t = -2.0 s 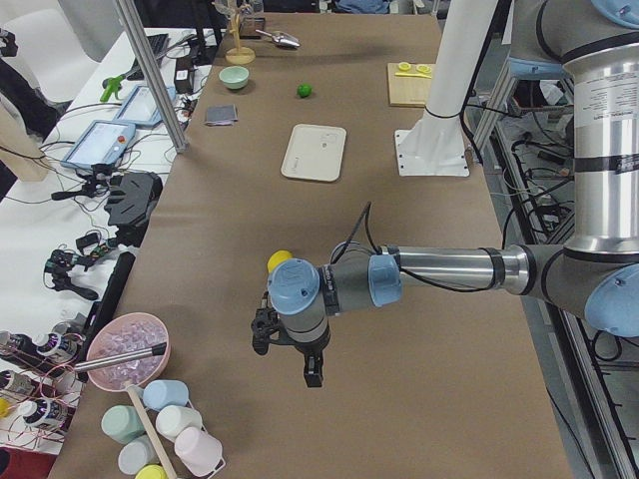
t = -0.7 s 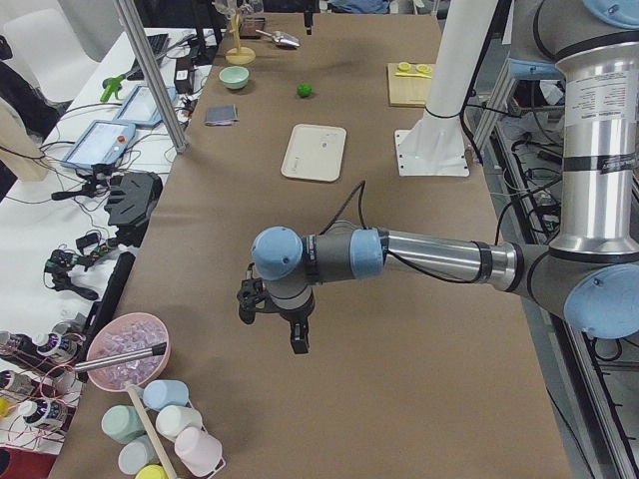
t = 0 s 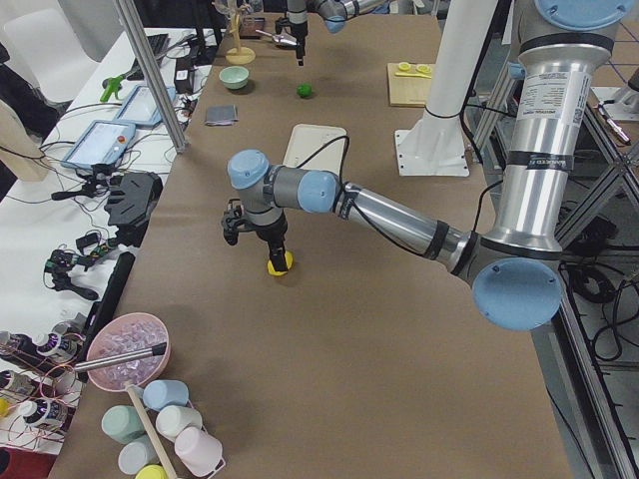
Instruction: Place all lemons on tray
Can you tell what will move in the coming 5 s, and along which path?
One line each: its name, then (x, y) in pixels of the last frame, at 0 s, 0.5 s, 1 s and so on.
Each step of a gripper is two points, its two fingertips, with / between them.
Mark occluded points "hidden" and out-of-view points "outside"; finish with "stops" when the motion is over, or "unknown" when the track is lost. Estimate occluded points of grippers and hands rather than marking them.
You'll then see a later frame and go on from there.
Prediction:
yellow lemon: (281, 262) (281, 262) (281, 262) (281, 262) (280, 263) (280, 263) (280, 263) (279, 240) (278, 211) (284, 182) (298, 156)
green lime: (305, 90) (305, 90) (305, 90) (305, 90) (306, 93) (309, 98) (312, 104) (316, 112) (320, 121) hidden hidden
robot's left gripper: (284, 271)/(282, 243) (278, 256)/(275, 231) (276, 266)/(271, 243) (273, 268)/(263, 247) (275, 267)/(262, 248) (283, 272)/(268, 255) (289, 270)/(278, 258) (291, 258)/(280, 246) (285, 222)/(278, 208) (288, 190)/(286, 176) (297, 165)/(296, 152)
robot's right gripper: (302, 65)/(304, 55) (299, 81)/(301, 72) (302, 91)/(304, 82) (305, 95)/(306, 86) (305, 95)/(306, 88) (305, 96)/(306, 90) (312, 107)/(312, 101) (321, 120)/(320, 113) (323, 127)/(321, 120) (319, 124)/(315, 114) (317, 100)/(311, 91)

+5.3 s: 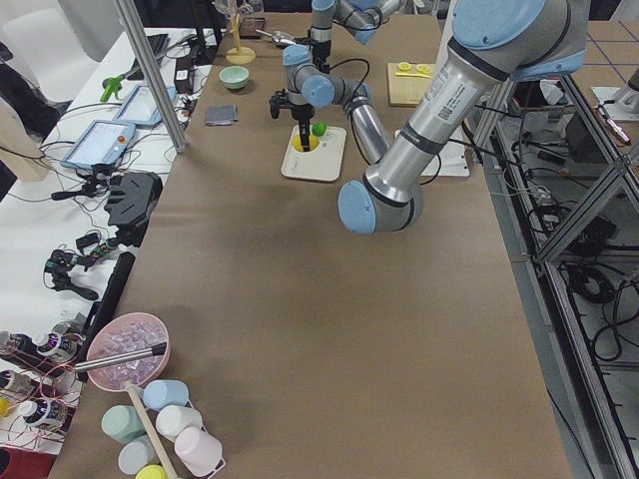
robot's left gripper: (307, 151)/(308, 140) (318, 151)/(320, 141) (315, 155)/(317, 145) (316, 153)/(317, 142) (315, 150)/(315, 134) (299, 178)/(302, 160) (290, 224)/(297, 204) (291, 286)/(300, 261) (295, 325)/(305, 294) (301, 340)/(306, 306) (313, 364)/(315, 327)
robot's right gripper: (324, 88)/(318, 79) (327, 65)/(320, 55) (328, 51)/(321, 41) (325, 33)/(322, 24) (324, 19)/(325, 10) (324, 14)/(324, 5) (324, 9)/outside (324, 8)/outside (325, 8)/outside stops

